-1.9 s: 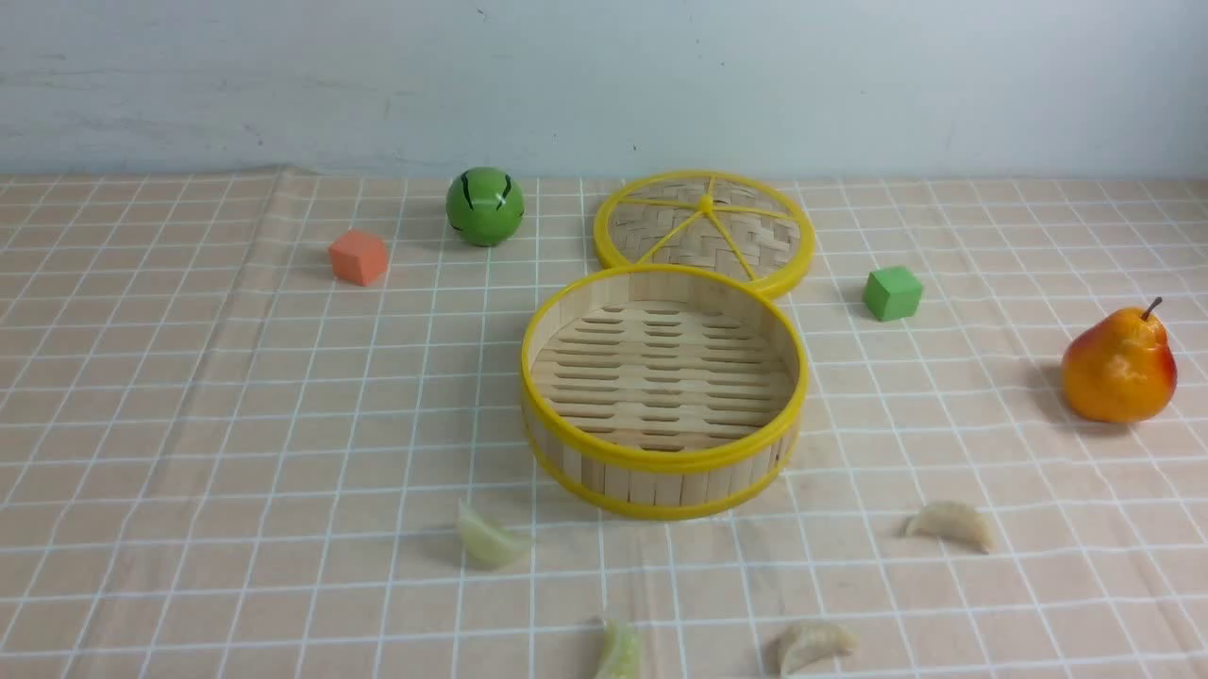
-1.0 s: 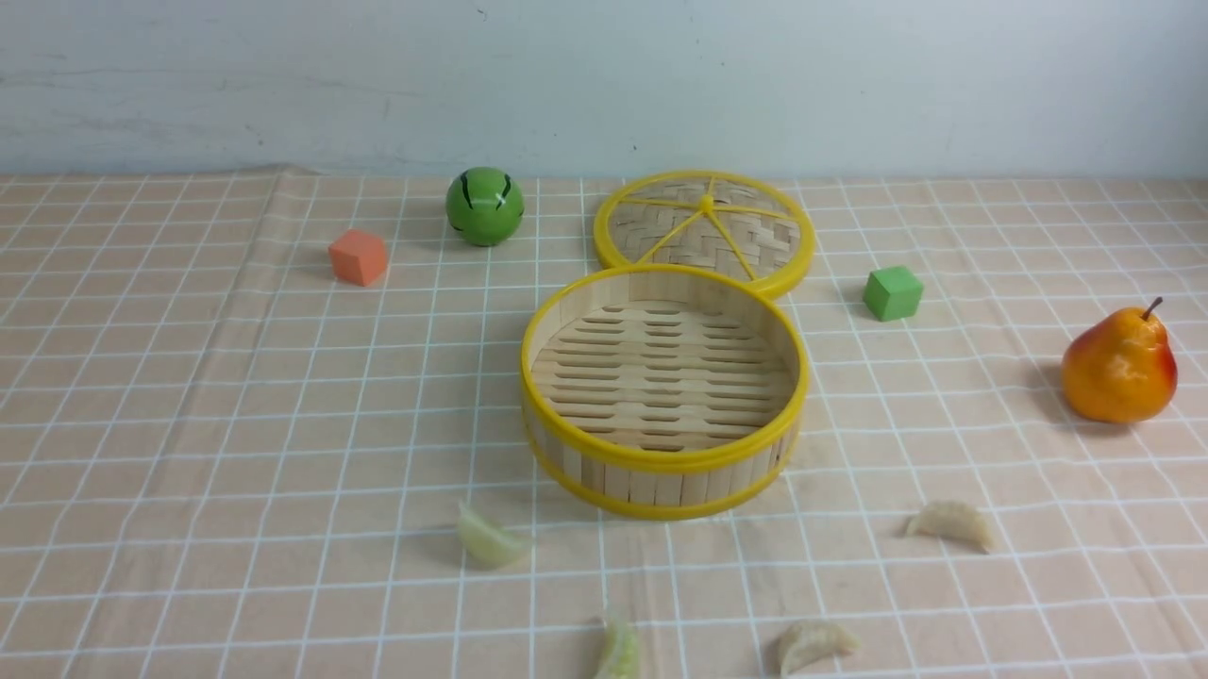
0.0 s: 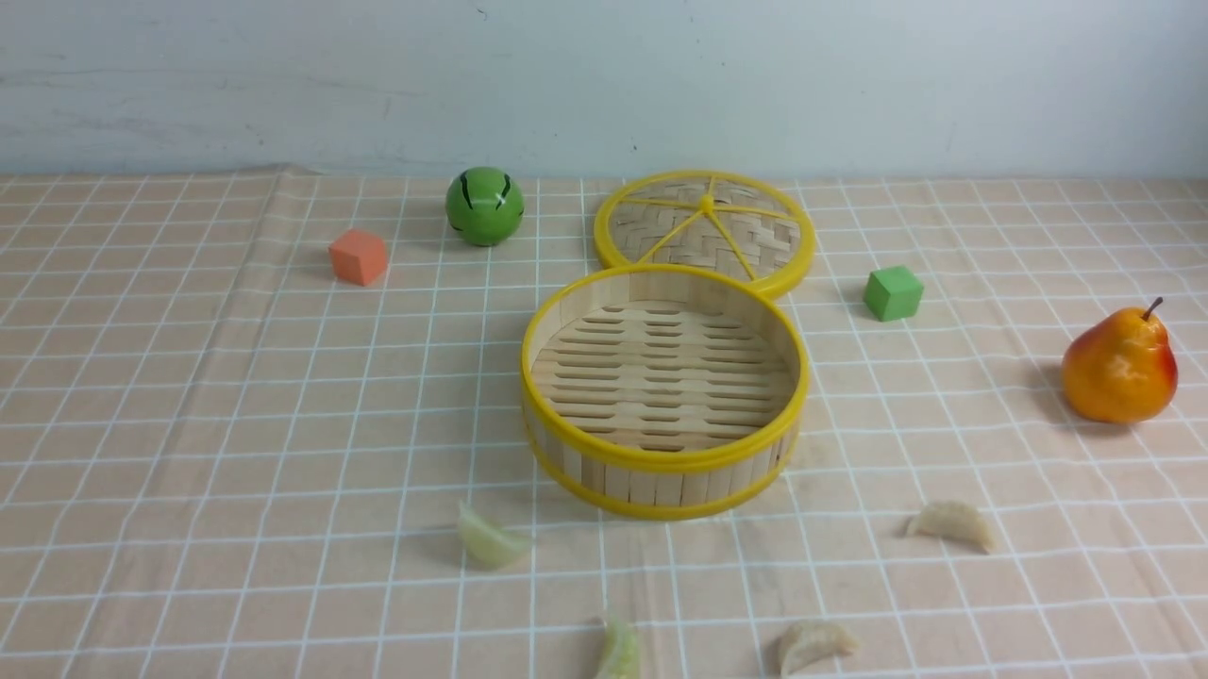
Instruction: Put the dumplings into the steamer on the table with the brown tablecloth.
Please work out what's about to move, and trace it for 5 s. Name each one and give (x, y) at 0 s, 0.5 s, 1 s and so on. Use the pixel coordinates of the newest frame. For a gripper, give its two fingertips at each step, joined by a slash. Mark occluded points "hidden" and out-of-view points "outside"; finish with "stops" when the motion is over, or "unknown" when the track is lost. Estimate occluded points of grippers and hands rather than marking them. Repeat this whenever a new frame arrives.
pale green dumpling: (491, 539) (491, 539) (491, 539) (491, 539) (491, 539) (491, 539) (494, 493) (599, 351) hidden hidden hidden
robot's left gripper: outside (79, 665)/(45, 628) (96, 642)/(99, 622) (105, 619)/(106, 619) (373, 561)/(397, 568) (429, 541)/(528, 522) (472, 530)/(509, 524) (600, 306)/(637, 308) (617, 353)/(658, 360) (592, 264)/(680, 284) (586, 557)/(664, 624)

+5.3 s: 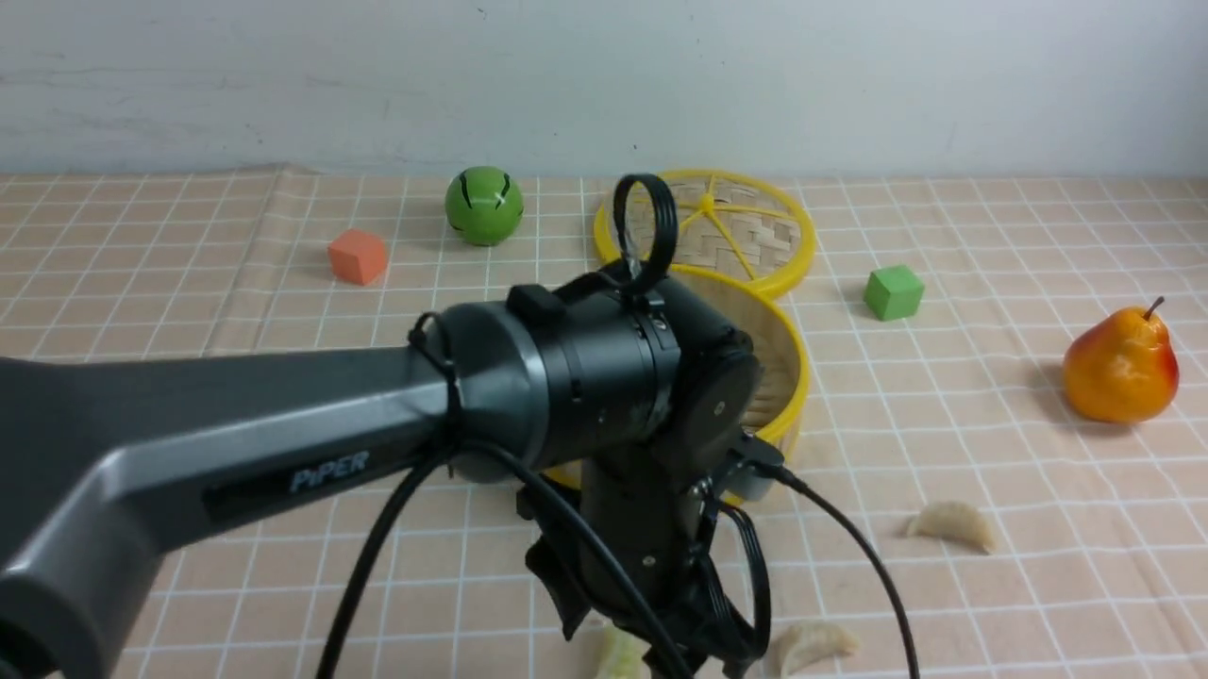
pale green dumpling: (619, 653) (626, 633) (626, 506) (627, 412) stops
white dumpling: (813, 647) (813, 647) (813, 647) (813, 647) (813, 647) (813, 647) (808, 647) (774, 588) (715, 448) (684, 397) (678, 387)
robot's left gripper: (586, 619)/outside (622, 651)/(649, 671) (672, 370)/(701, 381) (607, 394)/(663, 415) (541, 106)/(593, 118) (280, 70)/(280, 70) (73, 537)/(73, 537) (46, 569)/(46, 569) (40, 562)/(40, 562) (40, 564)/(42, 564) (44, 568)/(47, 569)
robot's right gripper: outside outside outside outside (1043, 607)/(1054, 597) (880, 607)/(888, 597) outside/(829, 601) (805, 666)/(810, 636) (707, 398)/(728, 381) (675, 404)/(707, 386) (719, 290)/(785, 242)

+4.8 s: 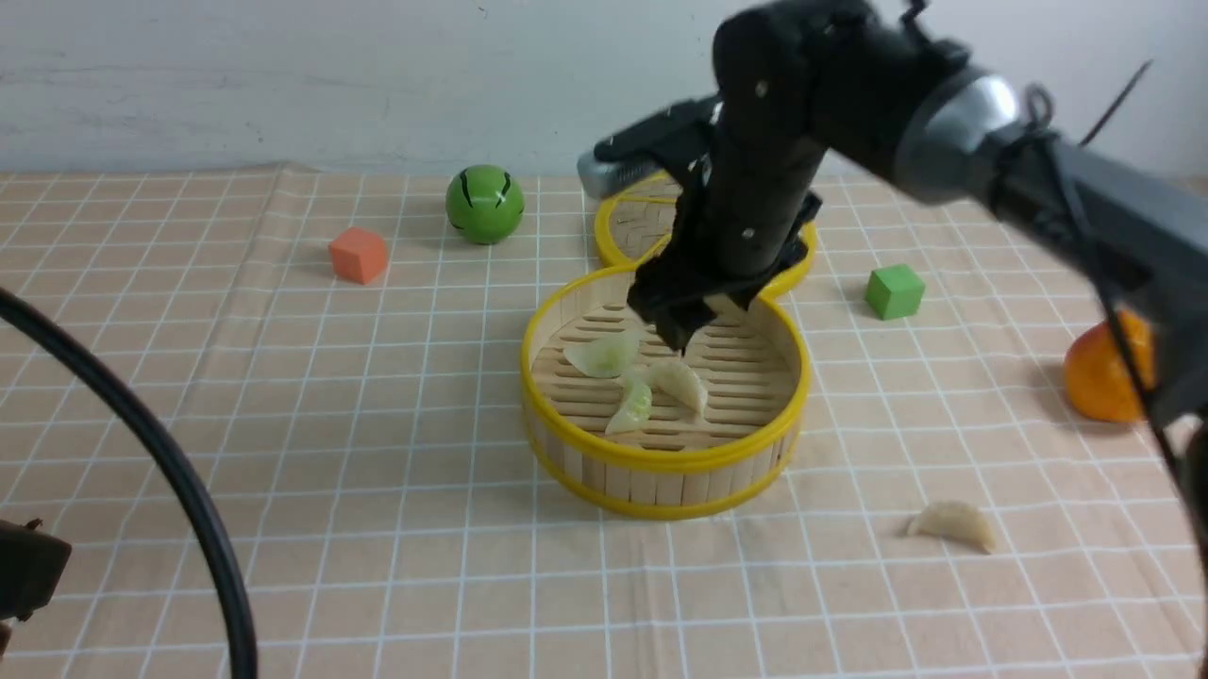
white dumpling: (951, 524) (950, 530) (948, 535) (878, 480) (761, 385) (720, 372) stops
robot's left gripper: (40, 564)/(43, 565) (48, 571)/(51, 573) (49, 573)/(54, 575) (51, 574)/(55, 576) (59, 561)/(66, 564) (49, 561)/(56, 564) outside outside outside stops
robot's right gripper: (672, 341)/(733, 302) (946, 422)/(1010, 368) (929, 542)/(975, 495) (921, 506)/(938, 491) (734, 361)/(757, 351) (704, 373)/(754, 356) (718, 210)/(735, 203) (837, 287)/(838, 286) (1105, 476)/(1108, 472) (1139, 521)/(1142, 515) outside

